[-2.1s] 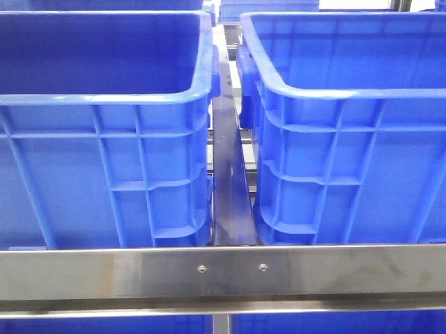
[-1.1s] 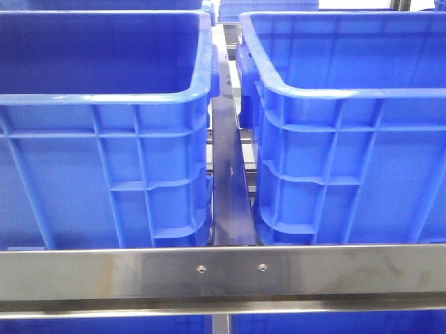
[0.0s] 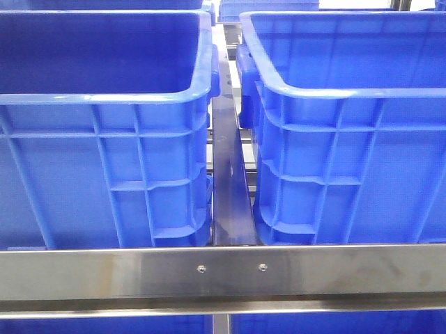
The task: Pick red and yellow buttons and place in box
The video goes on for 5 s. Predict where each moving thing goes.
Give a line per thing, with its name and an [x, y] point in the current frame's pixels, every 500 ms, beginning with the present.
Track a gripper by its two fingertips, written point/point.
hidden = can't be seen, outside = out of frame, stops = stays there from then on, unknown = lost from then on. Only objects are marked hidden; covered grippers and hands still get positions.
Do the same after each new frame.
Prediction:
yellow push button: hidden hidden hidden hidden [12, 71] [65, 50] [154, 14] [210, 1] [244, 4] [251, 4] [252, 6]
left gripper: outside outside [0, 120]/[19, 113] [0, 128]/[14, 124] [5, 105]/[13, 94] [60, 70]/[68, 53] [145, 34]/[159, 15] [199, 23]/[216, 0] [231, 28]/[250, 0] [237, 29]/[256, 0] [238, 31]/[258, 2]

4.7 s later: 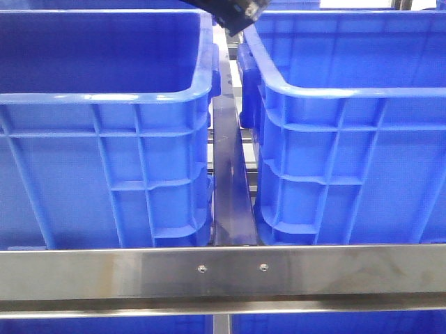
yellow push button: [252, 6] [252, 7] [252, 7] [252, 7] [252, 7] [252, 7] [251, 6] [250, 4] [291, 3] [344, 1] [364, 19]
left gripper: [238, 31]/[257, 1] [238, 32]/[258, 3] [238, 32]/[258, 3] [238, 32]/[258, 3] [238, 32]/[258, 3] [238, 32]/[257, 3] [236, 30]/[255, 1] [234, 28]/[253, 0] [231, 31]/[247, 0] [226, 35]/[240, 0] [226, 35]/[240, 0]

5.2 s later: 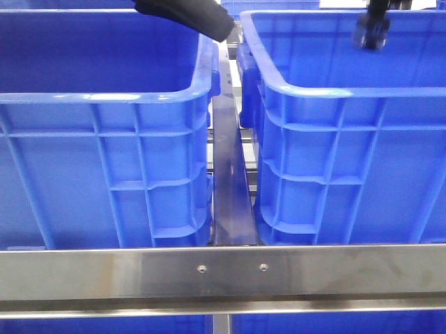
yellow push button: [373, 26] [378, 79] [374, 99] stops
left gripper: [226, 35]/[240, 0] [225, 35]/[239, 0] [224, 36]/[238, 0] [224, 36]/[238, 0] [224, 36]/[238, 0] [224, 36]/[238, 0] [224, 36]/[238, 0] [224, 36]/[238, 0] [224, 33]/[238, 0] [223, 29]/[237, 0] [222, 24]/[236, 0]
right gripper: [368, 13]/[386, 14] [362, 75]/[387, 78] [353, 90]/[383, 93] [352, 90]/[383, 93] [351, 90]/[383, 93] [347, 87]/[382, 90] [345, 78]/[379, 80] [350, 7]/[380, 12] outside outside outside

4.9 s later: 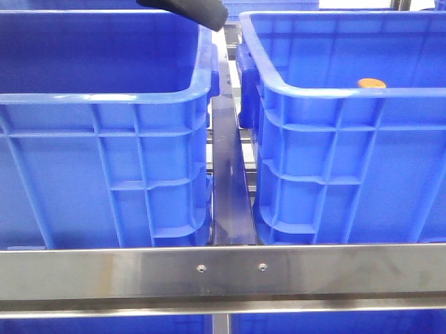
left gripper: [222, 24]/[236, 0] outside [38, 49]/[102, 34] [33, 109]/[105, 100] [46, 124]/[115, 115] [70, 124]/[101, 117] [103, 48]/[125, 31] [176, 11]/[193, 2] [219, 9]/[237, 0] [226, 10]/[244, 0] [226, 10]/[244, 0]

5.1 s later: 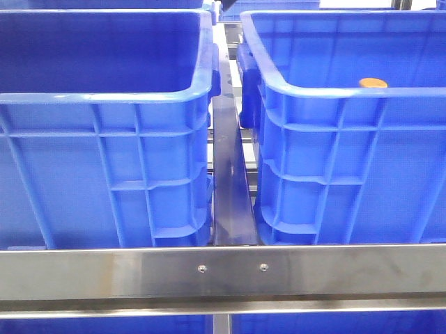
red push button: hidden hidden hidden hidden hidden hidden [411, 29] [442, 41] [443, 77] [436, 90] [429, 104]
right gripper: outside outside [280, 4]/[285, 0] [265, 0]/[268, 0] [271, 1]/[274, 0] [323, 5]/[332, 3] [407, 10]/[424, 13] [434, 27]/[445, 31] [427, 65]/[445, 70] [417, 74]/[445, 80] [406, 82]/[445, 90]

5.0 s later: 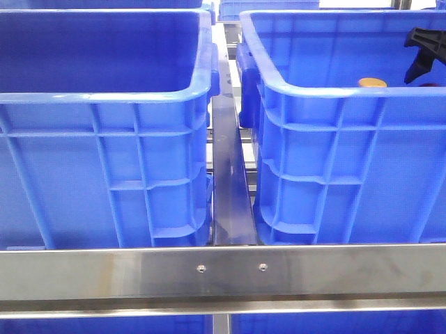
right gripper: [406, 82]/[445, 90] [432, 17]/[445, 26] outside outside outside outside outside outside outside outside outside

